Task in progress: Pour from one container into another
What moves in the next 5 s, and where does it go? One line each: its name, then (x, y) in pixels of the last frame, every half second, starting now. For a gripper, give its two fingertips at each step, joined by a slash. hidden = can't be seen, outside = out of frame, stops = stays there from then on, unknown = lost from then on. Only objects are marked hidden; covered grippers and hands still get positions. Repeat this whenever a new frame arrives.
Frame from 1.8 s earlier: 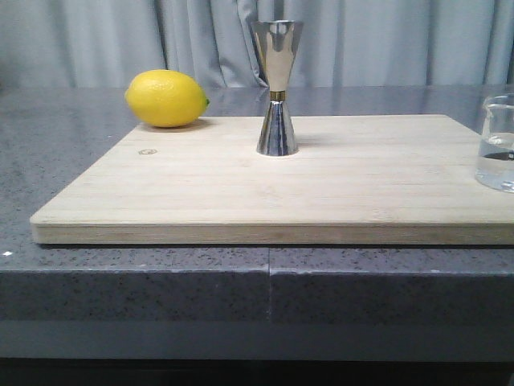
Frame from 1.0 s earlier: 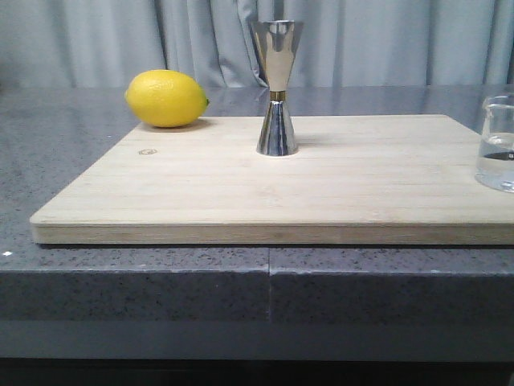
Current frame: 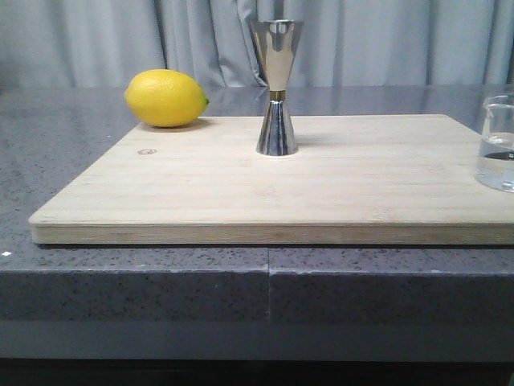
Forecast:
robot's left gripper: outside outside outside outside outside (146, 67)/(153, 63) (240, 64)/(249, 64) (288, 91)/(299, 94) (298, 93)/(307, 95) (300, 95)/(304, 96) (302, 94)/(305, 95)

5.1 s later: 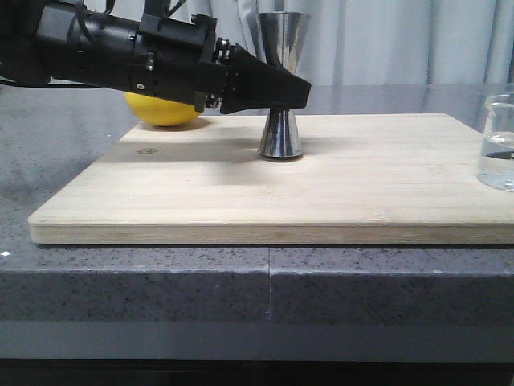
steel double-cone jigger: (283, 84) (285, 63) (287, 51) (286, 53) (285, 55) (285, 55) (285, 55) (285, 55) (316, 58) (343, 50) (342, 48)
small clear measuring glass: (502, 143) (502, 143) (502, 143) (502, 143) (501, 143) (499, 142) (486, 121) (456, 71) hidden hidden hidden
robot's left gripper: (302, 93)/(305, 94) (305, 78)/(308, 78) (308, 63)/(311, 63) (307, 66)/(310, 66) (307, 67)/(310, 67) (307, 68)/(310, 68) (307, 68)/(310, 68) (309, 68)/(313, 68) (339, 72)/(343, 72) (365, 57)/(369, 57) (365, 56)/(369, 56)
robot's right gripper: outside outside outside (447, 158)/(508, 155) (444, 150)/(503, 147) (452, 150)/(495, 148) (452, 146)/(492, 144) (415, 78)/(452, 72) outside outside outside

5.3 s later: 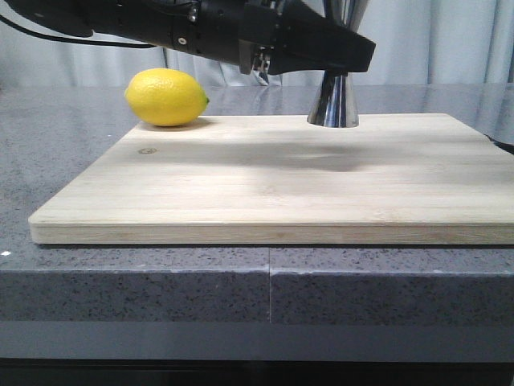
steel double-cone jigger: (341, 47) (356, 49) stops
robot's left gripper: (365, 56)/(369, 56) (381, 58)/(385, 57) stops

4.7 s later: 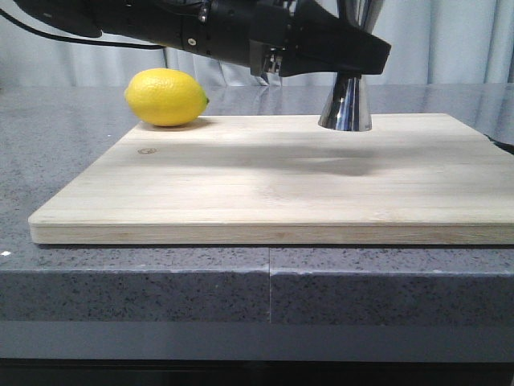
small clear measuring glass: hidden hidden hidden hidden hidden hidden hidden (461, 9) (456, 46) (437, 85) (426, 97)
robot's right gripper: outside outside outside outside outside outside outside (447, 23)/(476, 6) (431, 62)/(455, 57) (407, 100)/(427, 94) (393, 120)/(413, 113)

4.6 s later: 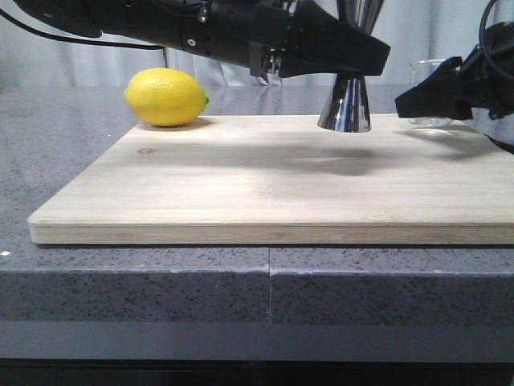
steel double-cone jigger: (353, 50) (353, 50) (353, 50) (353, 50) (353, 50) (326, 48) (299, 48) (275, 57) (264, 69) (262, 78) (261, 84)
small clear measuring glass: (432, 93) (425, 98) (418, 103) stops
robot's left gripper: (381, 59)/(385, 59) (381, 59)/(385, 59) (381, 59)/(385, 59) (381, 59)/(385, 59) (381, 59)/(385, 59) (375, 60)/(379, 60) (312, 56)/(315, 56) (285, 67)/(288, 68) (283, 83)/(285, 85) (282, 86)/(284, 88) (280, 99)/(282, 101)
robot's right gripper: (402, 109)/(423, 103) (391, 120)/(410, 114) (385, 120)/(404, 115) (382, 127)/(405, 119) (384, 111)/(420, 104) (402, 4)/outside outside outside stops

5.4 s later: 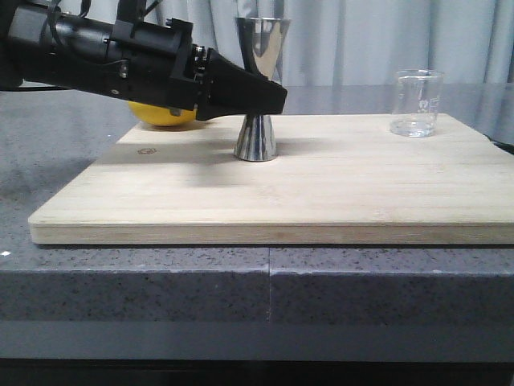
robot's left gripper: (279, 100)/(281, 103) (279, 101)/(281, 104) (277, 104)/(282, 112) (263, 99)/(270, 110) (249, 71)/(253, 81) (218, 70)/(220, 79) outside outside outside outside outside

